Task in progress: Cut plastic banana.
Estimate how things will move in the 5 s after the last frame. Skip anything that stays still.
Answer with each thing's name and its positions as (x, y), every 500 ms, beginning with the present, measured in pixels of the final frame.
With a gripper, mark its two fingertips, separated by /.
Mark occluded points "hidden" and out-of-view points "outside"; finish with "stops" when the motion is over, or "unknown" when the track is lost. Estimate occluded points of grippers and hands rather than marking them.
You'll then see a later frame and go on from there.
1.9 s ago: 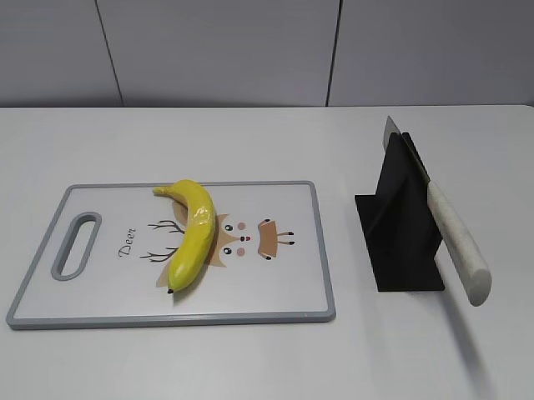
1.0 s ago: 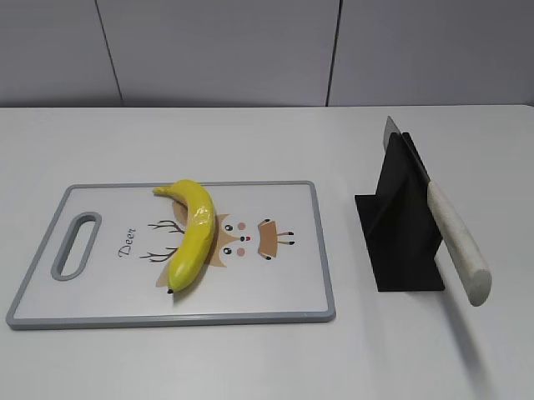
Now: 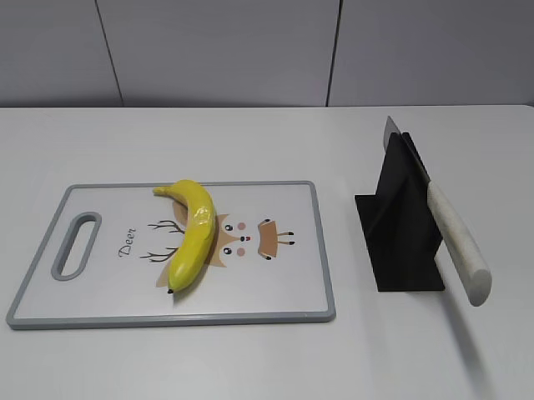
robot's right gripper: outside outside outside outside outside outside outside (440, 227)/(502, 220) (421, 248)/(478, 240) (430, 266)/(466, 260) (436, 267)/(456, 264)

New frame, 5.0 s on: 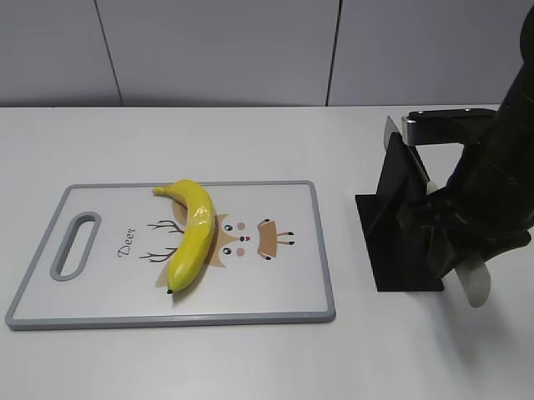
white-handled knife: (438, 208) (444, 193) (450, 177) (455, 151) (465, 102) hidden hidden hidden hidden (219, 100) (192, 123)
robot's left gripper: outside outside outside outside outside outside outside outside outside outside (53, 65)/(47, 103)
robot's right gripper: (436, 267)/(456, 264) (431, 252)/(451, 251) (458, 217)/(478, 215) (479, 184)/(497, 182) (495, 144)/(514, 144) (506, 88)/(526, 88) (506, 48)/(524, 44) outside (382, 46)/(387, 34) (313, 103)/(313, 92) (279, 130)/(279, 120)

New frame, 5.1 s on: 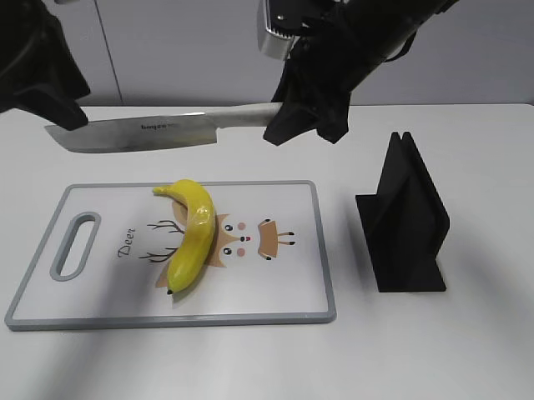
white-handled knife: (187, 128) (187, 131) (187, 130) (187, 130) (197, 163) (211, 204) (215, 209) (217, 186) (211, 154) (210, 140) (211, 136)
robot's left gripper: (75, 86)/(65, 123) (112, 108)/(104, 138) (118, 133)/(112, 152) (114, 145)/(114, 145) (136, 165)/(136, 165) (159, 231)/(159, 231) (158, 244)/(158, 244) (157, 237)/(157, 237) (145, 182)/(145, 182) (154, 144)/(150, 178) (151, 139)/(146, 182)
robot's right gripper: (277, 134)/(276, 124) (275, 138)/(275, 128) (275, 138)/(275, 128) (275, 138)/(275, 128) (293, 147)/(293, 137) (307, 245)/(307, 236) (304, 237)/(304, 228) (307, 203)/(307, 193) (307, 162)/(307, 151) (307, 159)/(307, 148) (307, 156)/(307, 145)

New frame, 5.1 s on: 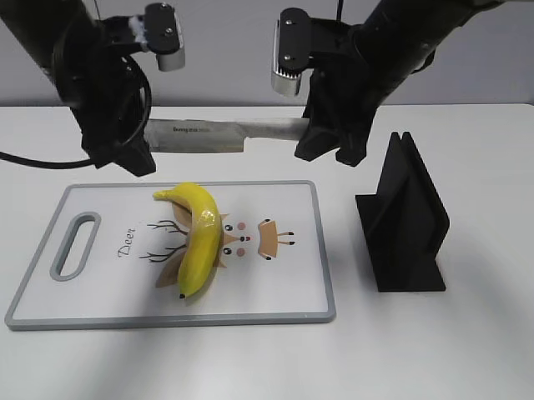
white-handled knife: (210, 135) (215, 124) (231, 91) (272, 92) (297, 72) (318, 32) (340, 9) (391, 24) (451, 102) (470, 151) (459, 174)
robot's left gripper: (148, 134)/(142, 177) outside/(125, 40) outside/(56, 11) outside outside outside stops
robot's right gripper: (307, 152)/(307, 141) (308, 151)/(308, 140) (305, 127)/(309, 118) (329, 133)/(337, 126) (342, 106)/(353, 101) (354, 72)/(367, 69) (372, 43)/(387, 41) (419, 57)/(435, 55) (483, 149)/(502, 147) (490, 208)/(509, 209) (468, 223)/(486, 224)

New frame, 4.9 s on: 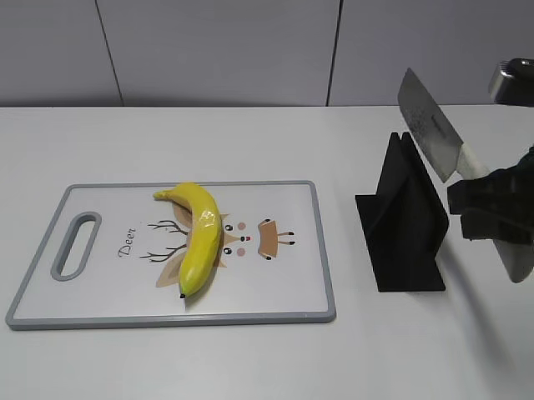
white-handled knife: (461, 168) (449, 190) (443, 192) (437, 198) stops
robot's right gripper: (473, 219)/(491, 220) (456, 236)/(473, 236) (443, 235)/(460, 235) (425, 234)/(463, 234) (419, 217)/(481, 215) (485, 154)/outside outside outside outside stops

